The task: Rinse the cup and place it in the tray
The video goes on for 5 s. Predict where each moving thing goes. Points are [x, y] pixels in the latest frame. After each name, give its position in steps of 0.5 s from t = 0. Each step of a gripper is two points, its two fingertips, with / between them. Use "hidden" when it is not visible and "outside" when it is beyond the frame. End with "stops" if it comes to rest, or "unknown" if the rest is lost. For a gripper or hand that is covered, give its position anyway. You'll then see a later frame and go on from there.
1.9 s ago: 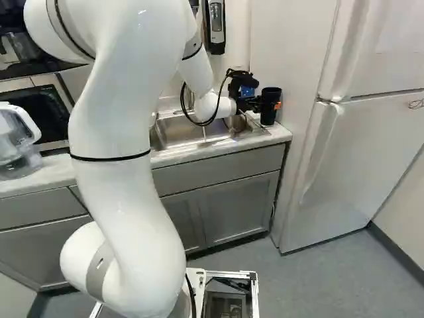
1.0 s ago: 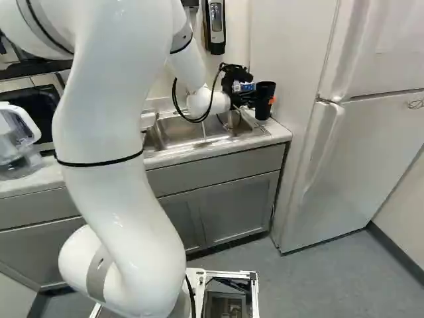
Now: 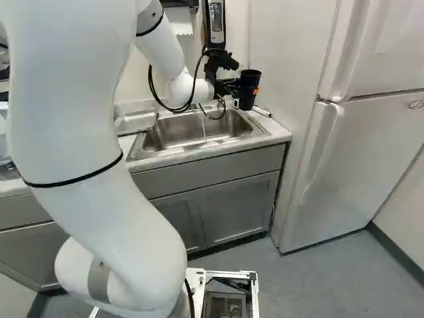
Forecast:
black cup: [248, 89] [235, 86] [223, 87] [220, 88] [218, 90] [210, 95] [201, 97] [193, 98] [189, 101] [188, 106] [188, 109]
black robot gripper: [256, 91]/[245, 84] [243, 88]/[231, 81] [231, 87]/[219, 81] [228, 88]/[215, 83] [225, 89]/[212, 84] [218, 93]/[203, 89] [210, 94]/[194, 91] [201, 93]/[185, 92] [199, 96]/[182, 95] [197, 100]/[180, 100] [196, 103]/[179, 104]

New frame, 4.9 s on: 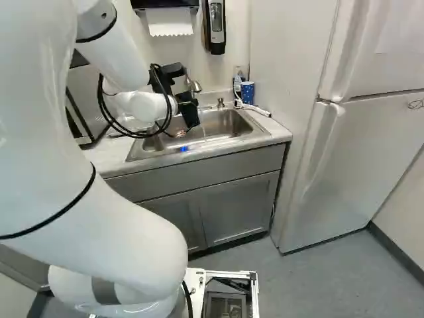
black cup: [188, 109] [188, 109] [187, 111] [193, 113] [199, 112] stops
black robot gripper: [196, 103]/[180, 103] [195, 103]/[179, 104] [196, 107]/[179, 107] [203, 110]/[186, 110] [209, 109]/[192, 109] stops

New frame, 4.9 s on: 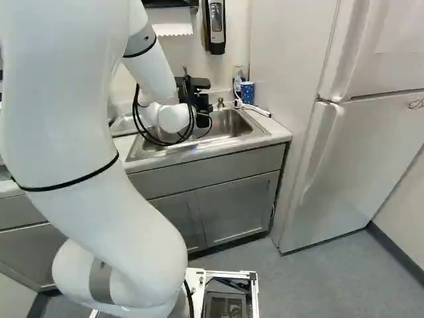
black cup: [201, 110] [201, 110] [201, 110] [201, 110] [201, 110] [201, 110] [201, 110] [201, 110] [197, 110] [187, 110] [177, 110]
black robot gripper: [211, 108]/[194, 107] [211, 108]/[194, 107] [211, 108]/[194, 107] [211, 108]/[194, 107] [211, 108]/[194, 107] [211, 108]/[194, 107] [211, 108]/[194, 107] [210, 108]/[193, 107] [207, 108]/[190, 107] [197, 108]/[179, 108] [187, 108]/[169, 107]

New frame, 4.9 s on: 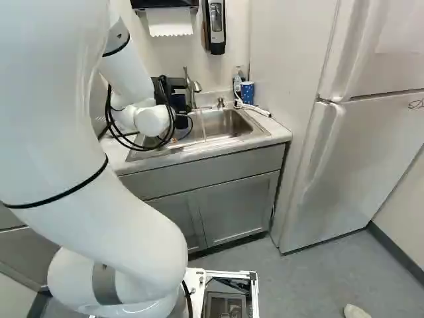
black cup: [179, 111] [170, 107] [161, 103] [154, 101] [152, 101] [151, 101] stops
black robot gripper: [189, 109]/[171, 108] [180, 104]/[161, 104] [170, 99]/[152, 100] [164, 98]/[146, 97] [163, 100]/[144, 96] [161, 102]/[144, 94] [158, 105]/[144, 93] [155, 107]/[144, 91] [151, 108]/[145, 90] [148, 108]/[147, 90] [144, 109]/[150, 91]

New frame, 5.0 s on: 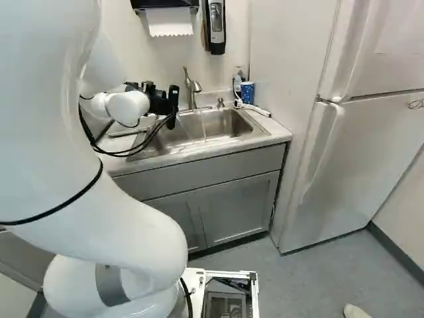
black robot gripper: [144, 109]/[150, 91] [143, 109]/[151, 91] [141, 109]/[152, 91] [143, 109]/[151, 91] [146, 109]/[149, 90] [149, 109]/[147, 90] [152, 107]/[145, 90] [156, 106]/[144, 92] [159, 104]/[144, 93] [162, 101]/[144, 94] [162, 99]/[144, 96]

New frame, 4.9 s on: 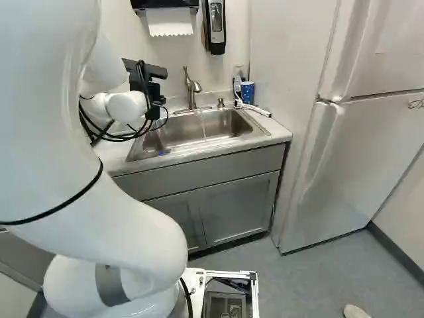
black cup: [152, 101] [149, 100] [145, 100] [142, 100] [138, 104] [135, 107] stops
black robot gripper: [163, 99]/[144, 96] [159, 97]/[140, 96] [155, 96]/[136, 97] [151, 95]/[132, 98] [147, 98]/[129, 101] [143, 102]/[125, 105] [146, 103]/[122, 107] [150, 103]/[119, 109] [150, 98]/[118, 103] [150, 93]/[117, 98] [150, 87]/[117, 92]

